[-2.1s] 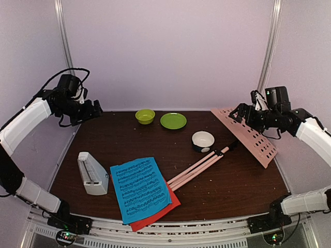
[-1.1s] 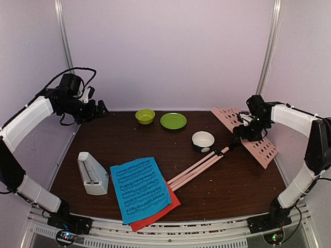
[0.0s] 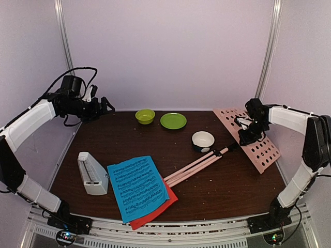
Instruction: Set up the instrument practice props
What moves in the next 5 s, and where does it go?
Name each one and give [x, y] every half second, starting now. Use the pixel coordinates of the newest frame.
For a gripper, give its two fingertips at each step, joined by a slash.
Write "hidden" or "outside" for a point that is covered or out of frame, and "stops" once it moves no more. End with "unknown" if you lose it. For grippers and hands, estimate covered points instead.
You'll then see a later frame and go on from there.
pink music stand: [234, 147] [238, 143] [242, 129] [246, 109] [241, 85] [231, 66] [226, 60] [221, 57] [221, 58] [226, 60] [227, 60]
blue music sheet: [138, 188] [133, 174] [134, 177] stops
red music sheet: [143, 194] [140, 181] [139, 184] [140, 187] stops
robot's left gripper: [100, 117]/[115, 111] [103, 116]/[116, 109] [103, 115]/[116, 108] [101, 113]/[115, 107] [114, 112]/[128, 114] [153, 129]/[167, 139] [178, 123]/[189, 132] [178, 118]/[186, 123] [178, 116]/[186, 122] [183, 118]/[187, 122] [187, 120]/[189, 122]
robot's right gripper: [241, 144]/[242, 144] [245, 145]/[245, 144] [248, 132]/[249, 132] [254, 115]/[254, 115] [249, 94]/[250, 94] [236, 83]/[237, 82] [232, 76]/[232, 76] [225, 76]/[226, 75] [224, 77]/[224, 76] [222, 77]/[222, 77] [224, 75]/[225, 74]

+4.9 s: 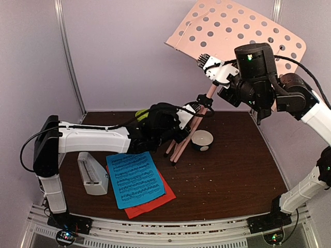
pink music stand: [227, 61] [228, 56] [217, 51] [199, 55] [195, 59] [192, 61] [194, 60] [198, 56] [193, 57] [192, 60] [191, 62]
robot's left gripper: [187, 120]/[189, 122] [184, 114]/[186, 116] [179, 113]/[181, 115] [175, 126]/[175, 126] [159, 123]/[168, 134] [160, 120]/[170, 131] [167, 120]/[169, 121] [169, 116]/[171, 118] [166, 117]/[168, 118] stops
robot's right gripper: [224, 75]/[224, 75] [227, 65]/[227, 65] [213, 60]/[213, 60] [196, 69]/[196, 68] [190, 76]/[190, 75] [190, 75]/[190, 75] [190, 73]/[190, 73] [193, 68]/[193, 68] [188, 71]/[192, 60] [186, 81]/[200, 49] [182, 103]/[200, 68]

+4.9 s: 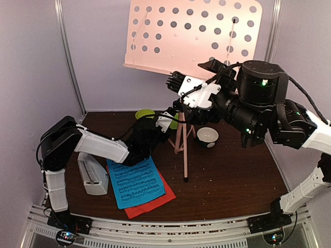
pink music stand: [191, 61] [190, 62] [184, 63] [184, 63] [184, 63] [184, 63] [184, 63] [186, 63] [191, 64] [182, 58] [176, 58]
robot's left gripper: [166, 119]/[168, 120] [164, 119]/[167, 122] [161, 123]/[169, 131] [152, 123]/[161, 132] [153, 133]/[160, 141] [158, 130]/[162, 136] [159, 132]/[161, 134] [160, 133]/[162, 135] [164, 135]/[165, 137] [159, 130]/[161, 132] [153, 132]/[155, 133]
robot's right gripper: [183, 101]/[200, 66] [181, 134]/[203, 106] [186, 158]/[207, 141] [181, 162]/[198, 153] [179, 164]/[192, 157] [178, 163]/[188, 157] [182, 159]/[186, 157] [190, 159]/[192, 158] [200, 160]/[202, 159] [196, 150]/[199, 149] [194, 152]/[196, 150]

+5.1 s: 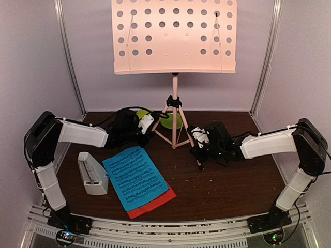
pink music stand: [174, 58] [171, 57] [178, 58] [175, 57] [175, 57] [176, 58] [181, 59] [192, 60] stops
robot's left gripper: [151, 131]/[153, 133] [149, 131]/[150, 133] [154, 135]/[156, 137] [153, 135]/[155, 136] [152, 135]/[156, 138] [148, 138]/[152, 141] [153, 141]/[155, 143] [161, 142]/[163, 144] [146, 126]/[160, 138] [122, 118]/[141, 126] [112, 151]/[130, 155]
robot's right gripper: [193, 151]/[195, 150] [192, 151]/[194, 149] [200, 154]/[203, 152] [215, 159]/[222, 157] [201, 154]/[212, 150] [193, 150]/[198, 147] [197, 154]/[199, 152] [205, 157]/[207, 156] [205, 157]/[220, 151] [227, 138]/[246, 136] [218, 153]/[234, 150]

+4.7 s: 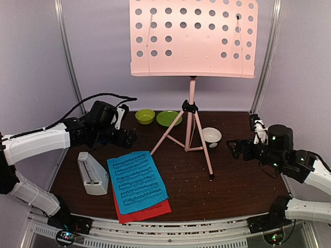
blue music sheet: [137, 182] [137, 182] [137, 182] [137, 182] [137, 182] [139, 185] [141, 185] [144, 180] [146, 174] [150, 175] [158, 174]
robot's left gripper: [117, 132]/[136, 138] [114, 157]/[132, 159] [126, 147]/[139, 148] [135, 154]/[144, 155] [133, 145]/[141, 145] [134, 156]/[138, 155] [136, 156]/[136, 156] [138, 148]/[138, 148] [142, 144]/[142, 144] [146, 148]/[146, 148] [153, 149]/[153, 149]
robot's right gripper: [226, 143]/[244, 141] [208, 163]/[224, 159] [196, 175]/[213, 169] [192, 174]/[209, 168] [190, 173]/[208, 168] [189, 174]/[207, 168] [187, 174]/[205, 168] [187, 173]/[204, 167] [186, 170]/[202, 163] [185, 174]/[198, 163] [178, 175]/[188, 159]

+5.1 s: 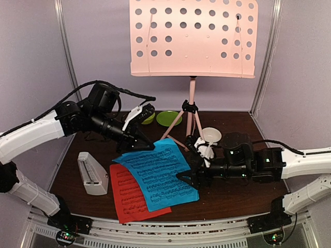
blue music sheet: [159, 174] [161, 173] [164, 169] [173, 153] [184, 131] [212, 86] [242, 45] [236, 30] [216, 29] [204, 28] [197, 28]
robot's left gripper: [154, 148]/[154, 148] [156, 148]/[156, 148] [157, 150]/[157, 150] [159, 146]/[159, 147] [141, 99]/[146, 110] [122, 47]/[134, 49] [136, 41]/[151, 42] [138, 44]/[155, 46] [147, 43]/[157, 44] [151, 38]/[151, 38] [151, 39]/[151, 40]
robot's right gripper: [177, 176]/[187, 161] [171, 176]/[177, 165] [178, 176]/[185, 161] [180, 165]/[180, 164] [203, 135]/[203, 135] [248, 74]/[248, 74] [275, 31]/[275, 31] [252, 20]/[252, 20] [241, 15]/[241, 15] [232, 15]/[232, 15] [224, 16]/[225, 16]

